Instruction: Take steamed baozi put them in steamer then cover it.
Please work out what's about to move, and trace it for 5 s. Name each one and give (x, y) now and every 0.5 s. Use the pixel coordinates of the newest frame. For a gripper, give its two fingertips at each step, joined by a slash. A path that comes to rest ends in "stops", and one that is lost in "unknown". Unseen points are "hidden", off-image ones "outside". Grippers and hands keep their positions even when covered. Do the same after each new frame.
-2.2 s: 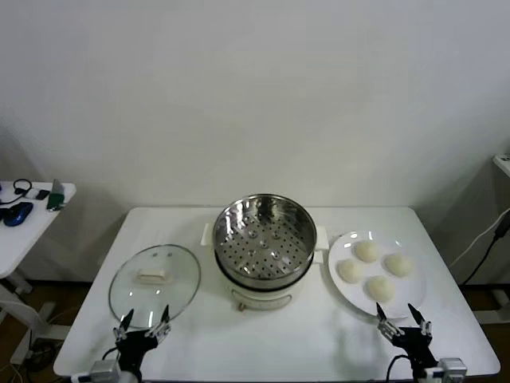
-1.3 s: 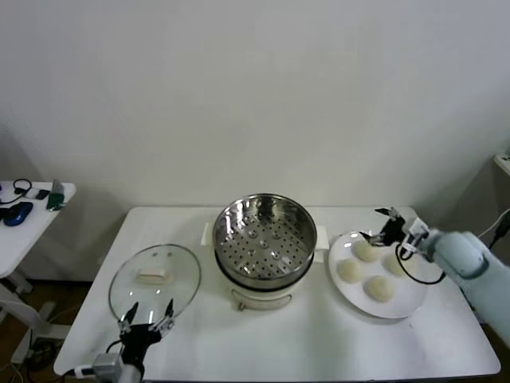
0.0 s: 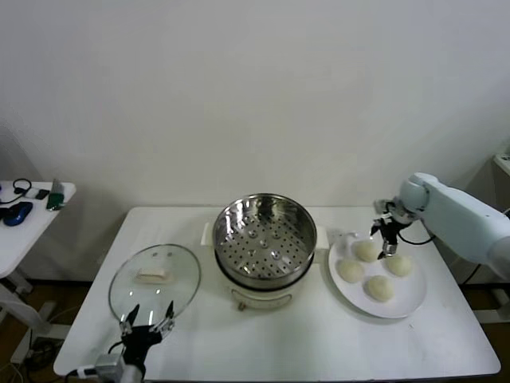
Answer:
white baozi: (367, 251) (365, 245) (363, 237) (316, 213) (281, 206) (268, 219) (263, 222) stops
white baozi: (349, 271) (349, 271) (349, 271) (349, 271) (349, 271) (349, 271) (349, 271) (349, 271) (349, 271) (349, 271) (348, 255)
right gripper: (378, 259)/(371, 235) (372, 254)/(365, 232) (366, 247)/(359, 227) (325, 219)/(308, 203) (294, 208)/(269, 196) (282, 218)/(255, 208) (297, 220)/(270, 205) (341, 220)/(321, 198) (362, 249)/(350, 224) (359, 277)/(353, 252) (354, 266)/(349, 244)

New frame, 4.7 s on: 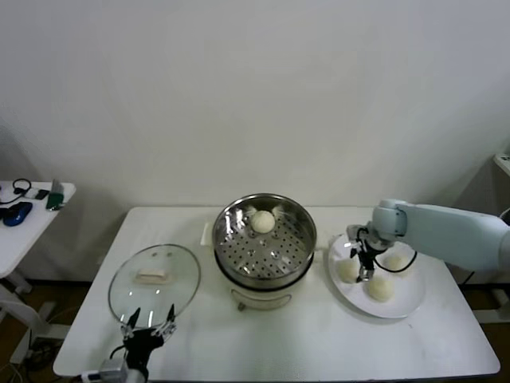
white baozi: (349, 271) (348, 245) (309, 209) (261, 211) (238, 231) (236, 238) stops
white baozi: (380, 288) (380, 288) (380, 288) (380, 288) (380, 288) (380, 288) (380, 288) (380, 288) (379, 284) (377, 277) (367, 258)
left gripper: (140, 307)/(174, 303) (141, 306)/(175, 303) (143, 304)/(177, 300) (143, 301)/(177, 298) (142, 299)/(176, 296) (144, 298)/(177, 296) (142, 295)/(177, 293) (140, 298)/(175, 295) (140, 300)/(175, 297) (141, 302)/(176, 299) (143, 303)/(177, 300)
right gripper: (356, 282)/(351, 258) (352, 256)/(348, 235) (314, 220)/(310, 199) (266, 221)/(262, 199) (246, 239)/(240, 217) (252, 241)/(244, 215) (311, 237)/(300, 209) (367, 266)/(355, 238) (383, 282)/(373, 256) (381, 283)/(371, 259) (370, 269)/(360, 248)

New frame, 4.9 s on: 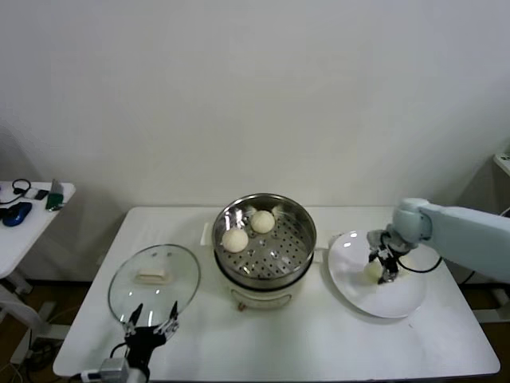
white baozi: (376, 272) (328, 200) (273, 239) (264, 255) (259, 263) stops
white baozi: (398, 264) (398, 264) (398, 264) (398, 264) (398, 264) (398, 264) (398, 264) (398, 264) (398, 263) (386, 233) (353, 230)
right gripper: (379, 283)/(370, 262) (336, 210)/(319, 191) (288, 242)/(260, 231) (281, 259)/(248, 246) (297, 247)/(263, 232) (361, 222)/(337, 202) (411, 246)/(396, 220) (407, 270)/(395, 245) (403, 273)/(395, 252) (389, 243)/(382, 222) (357, 241)/(350, 218)

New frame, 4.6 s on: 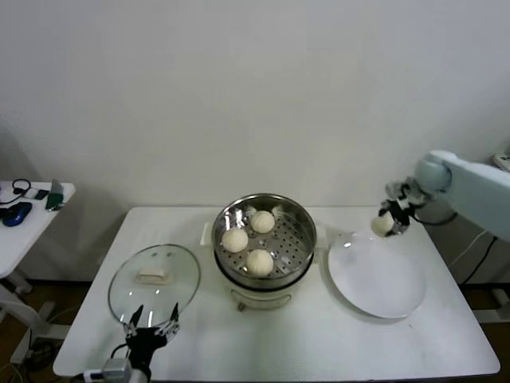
white baozi: (383, 225) (346, 231) (309, 237) (286, 240) stops
left gripper: (143, 305)/(178, 302) (142, 304)/(176, 301) (140, 302)/(175, 300) (140, 300)/(175, 298) (141, 296)/(176, 294) (141, 291)/(177, 291) (134, 282)/(167, 285) (120, 269)/(151, 278) (107, 256)/(135, 271) (125, 267)/(140, 282) (137, 266)/(145, 282)
right gripper: (386, 235)/(379, 215) (350, 242)/(343, 219) (313, 248)/(306, 223) (294, 239)/(290, 214) (299, 206)/(305, 183) (304, 174)/(320, 153) (321, 191)/(343, 174) (346, 241)/(372, 230) (371, 291)/(401, 286) (373, 300)/(404, 297) (376, 308)/(407, 306)

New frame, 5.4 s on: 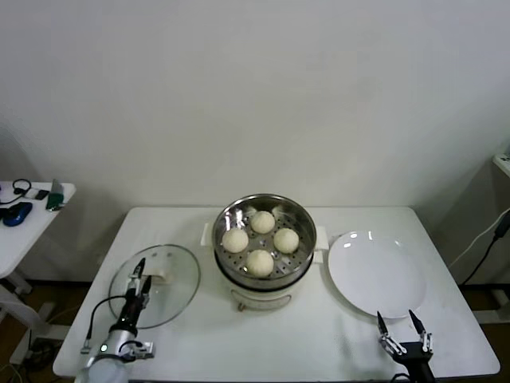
glass lid with cream handle: (155, 286) (155, 286) (151, 262) (147, 238) (178, 230) (235, 232) (268, 234) (269, 235) (265, 236) stops
left gripper: (145, 258)/(151, 274) (146, 263)/(147, 274) (139, 238)/(141, 249) (131, 213)/(134, 223) (166, 203)/(169, 212) (225, 205)/(227, 214) (258, 207)/(260, 217) (261, 208)/(262, 218) (259, 209)/(260, 220) (254, 208)/(258, 224) (216, 210)/(234, 233)
right gripper: (377, 310)/(409, 310) (376, 311)/(408, 310) (377, 307)/(409, 305) (378, 302)/(410, 300) (377, 298)/(410, 295) (381, 299)/(413, 297) (384, 301)/(417, 299) (387, 302)/(420, 300) (388, 302)/(422, 301) (388, 300)/(421, 300) (384, 294)/(418, 293)

